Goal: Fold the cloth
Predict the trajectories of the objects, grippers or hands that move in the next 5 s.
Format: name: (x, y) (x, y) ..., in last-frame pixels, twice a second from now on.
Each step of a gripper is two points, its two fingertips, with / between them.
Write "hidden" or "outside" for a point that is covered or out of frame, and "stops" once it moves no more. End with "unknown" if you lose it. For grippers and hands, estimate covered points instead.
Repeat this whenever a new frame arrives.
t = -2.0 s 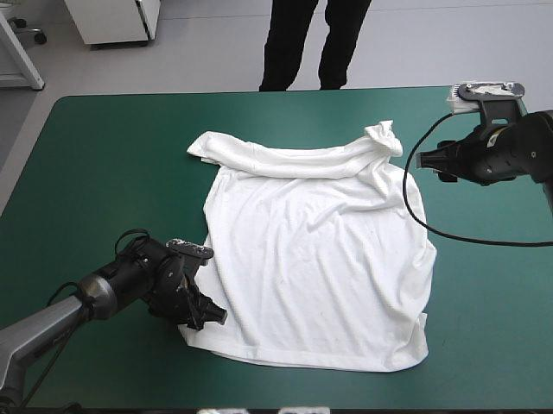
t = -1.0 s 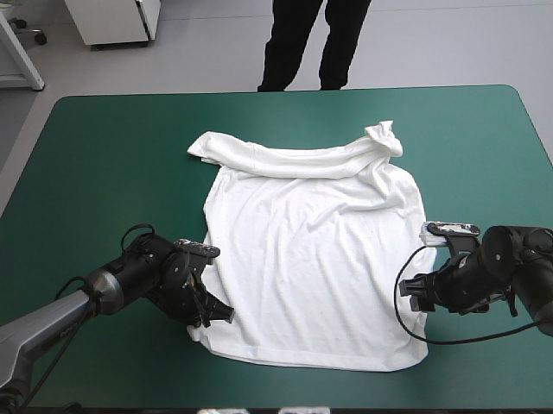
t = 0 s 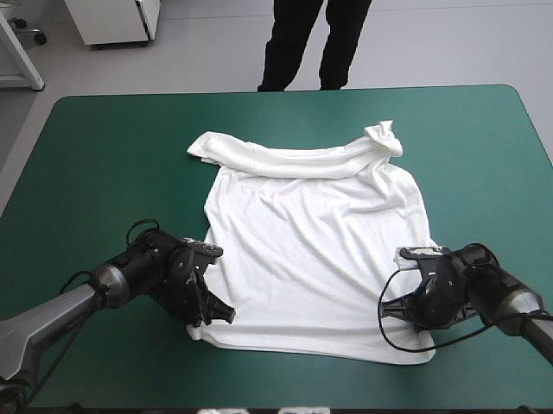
white t-shirt: (314, 248) (312, 195) (310, 143) (311, 109) (304, 117) (294, 99) (293, 92) (298, 116) (304, 145) (311, 193) (312, 223)
left gripper: (199, 327)/(194, 325) (169, 196)/(164, 195) (140, 65)/(134, 65) outside outside outside outside outside (198, 187)/(193, 188) (190, 278)/(184, 279) (179, 330)/(174, 331)
right gripper: (417, 329)/(419, 324) (447, 201)/(449, 196) (477, 72)/(479, 67) outside outside outside outside outside (397, 183)/(399, 179) (412, 263)/(414, 258) (416, 312)/(417, 306)

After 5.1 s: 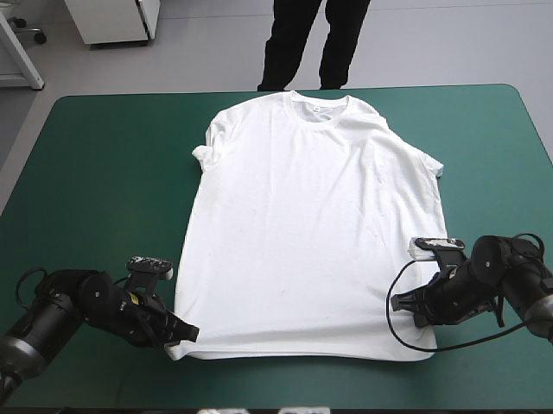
white t-shirt: (313, 231) (309, 247) stops
left gripper: (176, 343)/(171, 344) (184, 293)/(172, 324) (155, 202)/(146, 234) (187, 168)/(178, 195) (198, 175)/(189, 191) (205, 190)/(197, 194) (216, 201)/(211, 199) stops
right gripper: (417, 324)/(418, 318) (417, 297)/(420, 267) (455, 214)/(455, 178) (461, 210)/(460, 174) (460, 208)/(458, 172) (457, 207)/(456, 171) (451, 204)/(449, 170) (428, 185)/(457, 186) (428, 186)/(456, 188) (423, 196)/(448, 198) (425, 199)/(433, 199)

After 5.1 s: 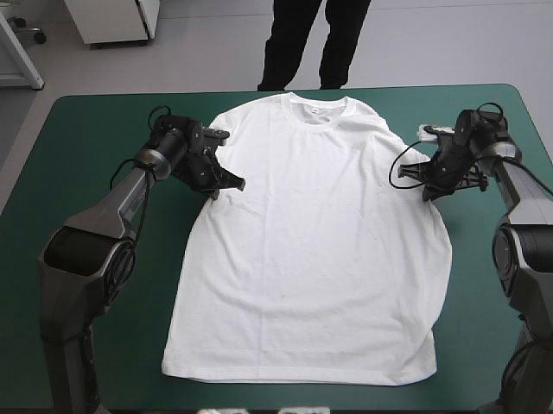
white t-shirt: (309, 247) (307, 188) (306, 137) (303, 122) (308, 84) (311, 123) (300, 170) (298, 221) (296, 238) (296, 245) (296, 245)
left gripper: (216, 198)/(212, 198) (171, 123)/(167, 124) (135, 55)/(132, 58) (143, 26)/(139, 29) (158, 4)/(154, 7) (174, 85)/(169, 89) (177, 187)/(173, 191) (166, 265)/(161, 269) (165, 283)/(155, 303) (156, 265)/(144, 295) (143, 233)/(133, 265)
right gripper: (425, 199)/(430, 199) (460, 140)/(463, 138) (488, 87)/(490, 83) (480, 63)/(482, 58) (472, 37)/(475, 33) (445, 98)/(448, 94) (429, 191)/(431, 186) (431, 270)/(433, 265) (427, 290)/(433, 270) (437, 269)/(442, 238) (457, 233)/(461, 204)

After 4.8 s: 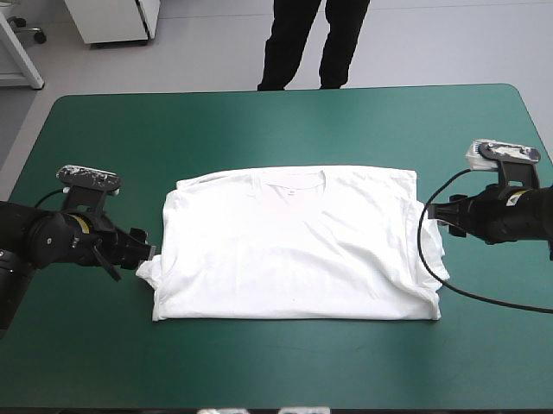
left gripper: (143, 234)/(133, 265) (143, 232)/(133, 265) (143, 232)/(133, 265) (143, 232)/(133, 265) (144, 232)/(133, 265) (144, 232)/(134, 265) (144, 232)/(134, 265) (144, 232)/(134, 265) (146, 244)/(137, 276) (148, 255)/(139, 284) (149, 259)/(141, 278)
right gripper: (452, 232)/(454, 199) (450, 228)/(472, 226) (432, 232)/(456, 237) (429, 236)/(438, 239) (411, 234)/(415, 235) (386, 231)/(390, 229) (375, 228)/(387, 225) (374, 226)/(399, 222) (398, 249)/(412, 231) (423, 273)/(421, 241) (425, 273)/(423, 241)

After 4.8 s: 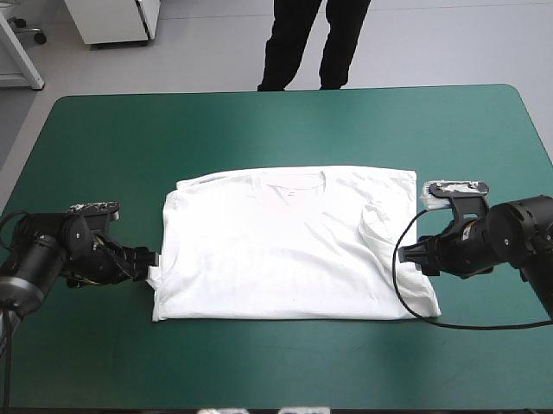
left gripper: (147, 253)/(138, 279) (152, 273)/(148, 277) (160, 272)/(156, 275) (169, 270)/(165, 273) (176, 265)/(170, 275) (181, 258)/(172, 279) (183, 260)/(172, 288) (176, 279)/(167, 306) (178, 295)/(169, 314) (179, 304)/(172, 313) (178, 308)/(173, 312)
right gripper: (425, 273)/(423, 241) (426, 273)/(423, 241) (427, 273)/(424, 241) (427, 274)/(425, 242) (428, 275)/(425, 243) (429, 276)/(426, 244) (429, 277)/(426, 244) (429, 277)/(426, 244) (429, 277)/(426, 244) (428, 283)/(426, 252) (422, 298)/(426, 269)

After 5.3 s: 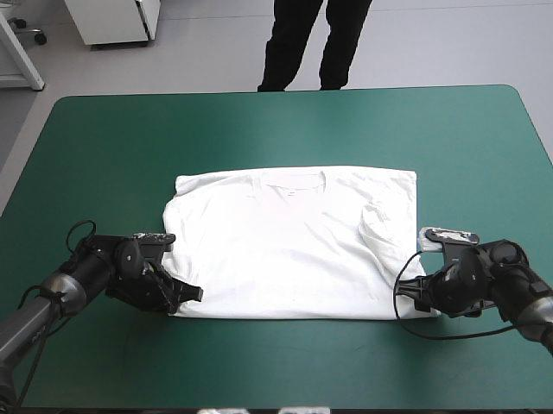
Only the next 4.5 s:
white t-shirt: (295, 245) (295, 245) (294, 237) (292, 205) (293, 199) stops
left gripper: (178, 308)/(173, 312) (178, 308)/(173, 312) (170, 293)/(165, 297) (171, 215)/(166, 218) (184, 191)/(179, 193) (199, 167)/(182, 171) (215, 155)/(190, 159) (244, 162)/(227, 165) (279, 198)/(274, 198) (284, 204)/(279, 204)
right gripper: (417, 309)/(424, 281) (418, 311)/(423, 306) (422, 293)/(426, 289) (419, 221)/(423, 218) (410, 190)/(415, 189) (399, 171)/(415, 172) (402, 167)/(428, 169) (406, 164)/(434, 166) stops

